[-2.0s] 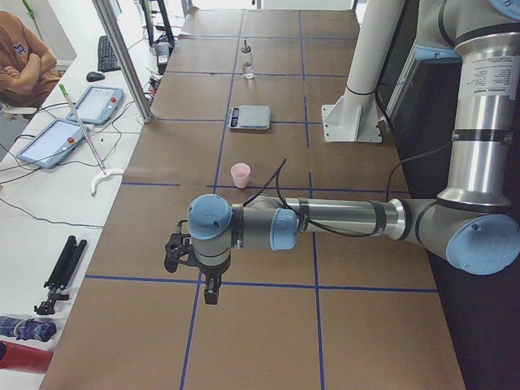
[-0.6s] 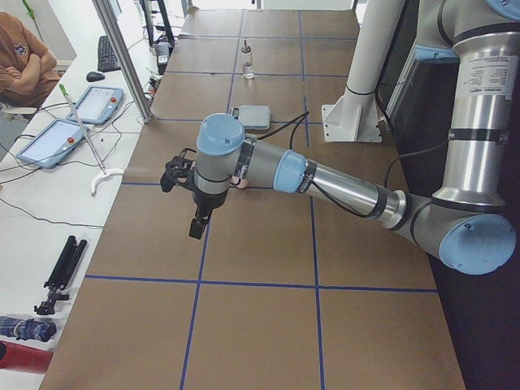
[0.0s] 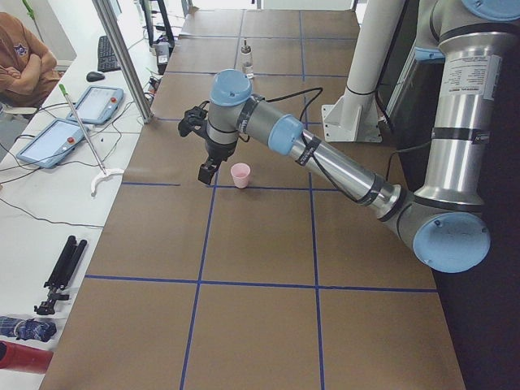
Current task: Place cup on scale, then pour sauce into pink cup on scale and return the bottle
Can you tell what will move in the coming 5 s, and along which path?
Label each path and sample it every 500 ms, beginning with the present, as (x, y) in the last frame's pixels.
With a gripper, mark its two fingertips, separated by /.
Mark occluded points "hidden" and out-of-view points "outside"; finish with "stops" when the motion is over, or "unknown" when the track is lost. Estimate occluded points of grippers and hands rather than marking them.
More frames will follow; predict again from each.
pink cup: (240, 175) (240, 175) (240, 175) (240, 175) (240, 175) (240, 175) (240, 175) (240, 175) (240, 175) (241, 174) (244, 161)
robot's left gripper: (207, 183)/(223, 162) (230, 170)/(236, 148) (237, 174)/(239, 154) (238, 175)/(237, 157) (236, 182)/(236, 164) (237, 186)/(238, 169) (241, 188)/(241, 170) (242, 191)/(242, 174) (242, 189)/(242, 179) (242, 185)/(242, 179) (243, 183)/(243, 179)

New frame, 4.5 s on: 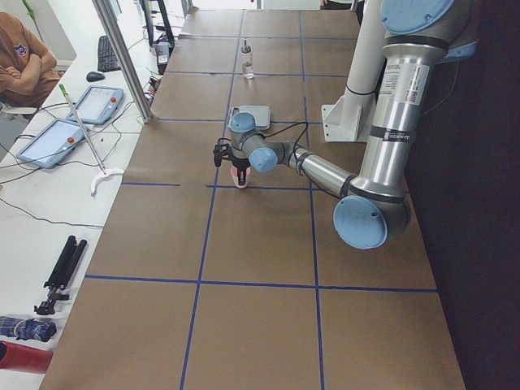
pink cup: (240, 175) (244, 162) (248, 149) (250, 135) (250, 117) (250, 98) (250, 96) (251, 102) (252, 106) stops
robot's left gripper: (242, 185)/(242, 179) (243, 183)/(243, 179) (247, 172)/(247, 172) (253, 134)/(253, 133) (254, 101)/(253, 101) (253, 95)/(253, 95) (254, 103)/(254, 103) (255, 109)/(254, 108) (256, 111)/(254, 108) (257, 106)/(253, 94) (251, 99)/(247, 85)

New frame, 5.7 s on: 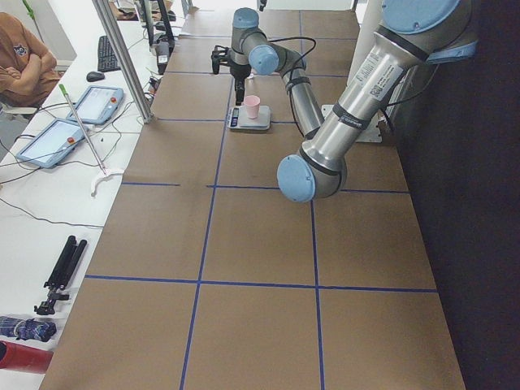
robot's left gripper: (238, 105)/(237, 88) (222, 113)/(224, 96) (216, 120)/(220, 104) (209, 145)/(220, 130) (185, 192)/(201, 174) (170, 226)/(189, 208) (171, 245)/(192, 226) (172, 257)/(192, 237) stops
robot's right gripper: (264, 14)/(267, 10) (272, 30)/(274, 23) (278, 44)/(279, 36) (277, 53)/(278, 45) (275, 56)/(275, 48) (273, 61)/(272, 52) (271, 63)/(270, 54) (263, 62)/(262, 52) (257, 66)/(257, 56) (254, 68)/(254, 58) (253, 69)/(253, 59)

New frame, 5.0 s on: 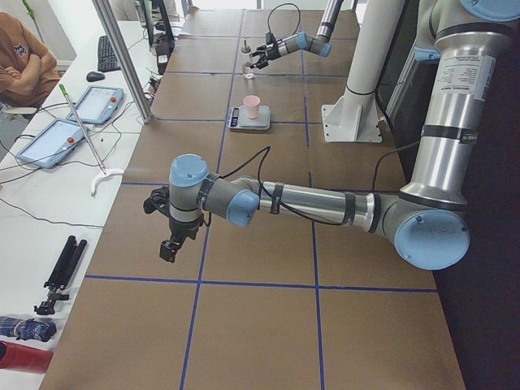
clear glass sauce bottle: (247, 62) (247, 62) (247, 62) (247, 62) (247, 62) (246, 61) (244, 57) (244, 45) (242, 39) (240, 34) (242, 40)
robot's left gripper: (172, 260)/(192, 239) (171, 259)/(191, 239) (171, 259)/(191, 239) (172, 259)/(192, 239) (172, 259)/(192, 239) (171, 259)/(191, 238) (171, 258)/(191, 237) (171, 259)/(191, 239) (177, 264)/(196, 243) (177, 265)/(197, 244) (183, 270)/(202, 249)
robot's right gripper: (253, 69)/(253, 59) (251, 70)/(251, 60) (249, 69)/(249, 59) (247, 72)/(247, 61) (246, 72)/(246, 62) (245, 70)/(245, 63) (243, 66)/(243, 59) (244, 55)/(242, 47) (242, 50)/(239, 40) (239, 46)/(236, 34) (236, 46)/(233, 33)

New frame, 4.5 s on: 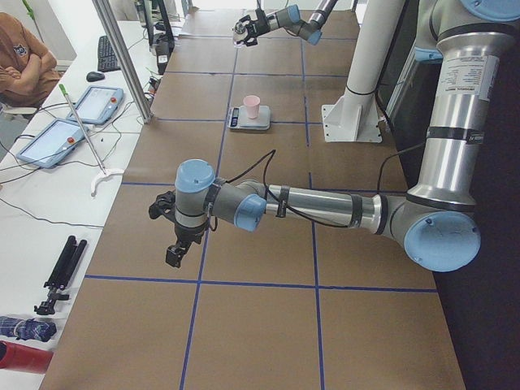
clear glass sauce bottle: (240, 33) (242, 39) (244, 45) (245, 51) (245, 57) (245, 62) (245, 67) (246, 71) (247, 73) stops
robot's right gripper: (240, 46)/(236, 34) (236, 45)/(233, 32) (240, 53)/(238, 40) (244, 62)/(242, 48) (242, 70)/(240, 56) (242, 71)/(240, 58) (243, 72)/(242, 59) (244, 74)/(243, 61) stops

